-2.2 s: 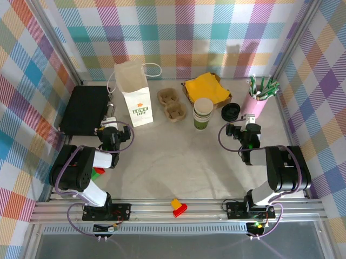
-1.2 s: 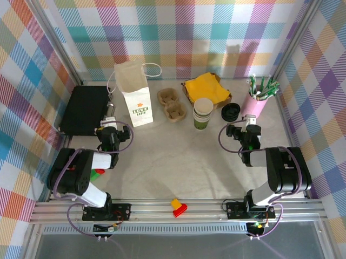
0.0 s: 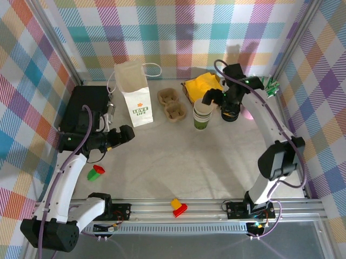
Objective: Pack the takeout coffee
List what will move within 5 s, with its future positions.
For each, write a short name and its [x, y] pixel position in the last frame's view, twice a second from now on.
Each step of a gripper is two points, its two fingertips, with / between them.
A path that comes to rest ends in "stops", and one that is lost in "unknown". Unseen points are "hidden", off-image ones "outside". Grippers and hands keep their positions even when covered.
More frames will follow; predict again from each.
green paper cup: [203, 111] [203, 111] [202, 110] [204, 101] [200, 111] [192, 137] [187, 152] stops
robot's left gripper: [115, 143]/[132, 135] [120, 145]/[135, 138] [120, 145]/[135, 138] [119, 142]/[134, 135] [118, 140]/[132, 134] [118, 143]/[132, 136] [118, 144]/[131, 137] [117, 144]/[131, 137] [115, 139]/[129, 131] [119, 135]/[131, 128] [120, 137]/[132, 130]
robot's right gripper: [207, 104]/[224, 111] [209, 107]/[217, 110] [212, 109]/[212, 109] [214, 99]/[215, 99] [214, 101]/[214, 102] [199, 142]/[199, 141] [196, 147]/[196, 147] [195, 149]/[196, 149] [191, 144]/[198, 144] [202, 123]/[213, 124] [235, 113]/[246, 120]

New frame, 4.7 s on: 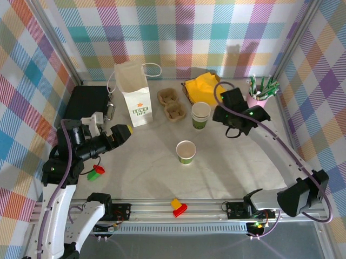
black cup lid: hidden [231, 111] [231, 111] [231, 111] [231, 111] [231, 111] [230, 111] [230, 110] [229, 109] [228, 107] [228, 104]
robot's right gripper: [219, 114]/[233, 118] [235, 114]/[246, 121] [234, 110]/[242, 116] [233, 109]/[240, 114] [235, 111]/[241, 114] [235, 110]/[240, 113] [236, 110]/[239, 112] [234, 109]/[238, 112] [234, 110]/[237, 111] stops

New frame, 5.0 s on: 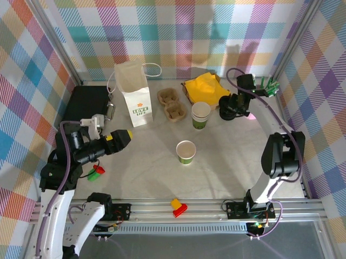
black cup lid: [228, 104] [223, 111] [210, 128] [199, 134] [199, 133] [184, 134] [165, 136] [147, 140] [144, 145] stops
robot's left gripper: [119, 137]/[131, 133] [158, 130]/[172, 134] [183, 127]/[195, 122] [191, 132]/[200, 129] [195, 131]/[198, 130] [186, 131]/[188, 130] [158, 134]/[160, 131] [137, 144]/[138, 140] [137, 147]/[138, 143] stops
robot's right gripper: [235, 108]/[236, 109] [230, 115]/[232, 115] [216, 132]/[217, 132] [206, 136]/[208, 137] [206, 135]/[208, 135] [203, 127]/[212, 125] [189, 146]/[195, 136] [166, 158]/[169, 144] [154, 155]/[156, 145] [153, 154]/[155, 144] [152, 155]/[153, 148]

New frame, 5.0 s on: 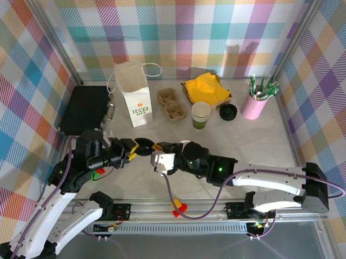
black cup lid: [143, 147] [144, 146] [153, 140] [168, 134] [180, 140] [191, 146] [190, 148] [188, 148] [187, 148] stops
robot's left gripper: [138, 148]/[139, 145] [138, 148]/[139, 144] [130, 146]/[136, 134] [128, 144]/[137, 137] [145, 149]/[153, 143] [149, 150]/[158, 145] [149, 151]/[158, 146] [149, 152]/[158, 147] [149, 152]/[159, 147] [150, 153]/[159, 148] [152, 152]/[163, 147]
robot's right gripper: [152, 155]/[153, 148] [152, 153]/[152, 151] [156, 150]/[156, 149] [189, 125]/[189, 124] [201, 141]/[202, 141] [199, 145]/[199, 146] [198, 148]/[199, 149] [197, 149]/[199, 151] [196, 150]/[199, 152] [194, 151]/[197, 153] [194, 147]/[199, 151]

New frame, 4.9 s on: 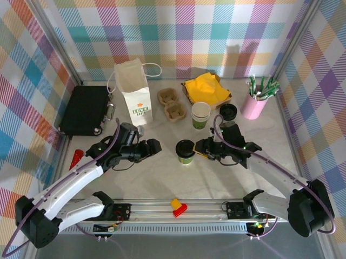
robot's left gripper: [150, 154]/[161, 148] [164, 145]/[175, 141] [171, 147]/[182, 144] [172, 148]/[182, 146] [173, 148]/[182, 146] [172, 150]/[180, 149] [171, 151]/[180, 149] [171, 145]/[180, 143] [144, 136]/[158, 133] [111, 143]/[127, 138] [107, 145]/[124, 140]
robot's right gripper: [193, 149]/[197, 152] [194, 146]/[201, 149] [193, 145]/[200, 148] [193, 146]/[199, 149] [193, 146]/[199, 149] [193, 148]/[200, 150] [193, 147]/[200, 150] [193, 144]/[201, 146] [184, 142]/[198, 143] [176, 147]/[195, 144] [177, 149]/[195, 146]

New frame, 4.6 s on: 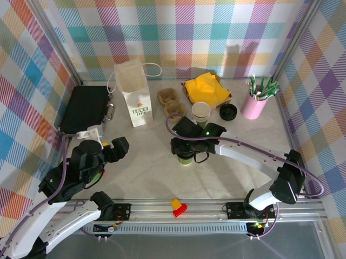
green paper cup: [185, 153] [185, 153] [185, 153] [185, 153] [186, 153] [186, 152] [208, 145] [229, 137] [237, 133] [244, 129] [251, 125]
black cup lid: [185, 149] [185, 149] [185, 149] [185, 149] [186, 149] [186, 149] [208, 140] [230, 133] [239, 128] [246, 124] [253, 120]
robot's left gripper: [108, 143]/[125, 139] [107, 145]/[124, 140] [107, 145]/[124, 141] [108, 146]/[125, 141] [108, 146]/[125, 141] [107, 146]/[125, 141] [106, 147]/[124, 142] [106, 148]/[123, 144] [103, 150]/[121, 145] stops
robot's right gripper: [176, 147]/[195, 145] [177, 149]/[195, 147] [176, 150]/[193, 147] [177, 151]/[193, 148] [178, 151]/[194, 148] [179, 151]/[194, 148] [198, 144]/[213, 143] [223, 133]/[237, 135] [239, 124]/[253, 128] [247, 118]/[262, 123] [248, 113]/[265, 119]

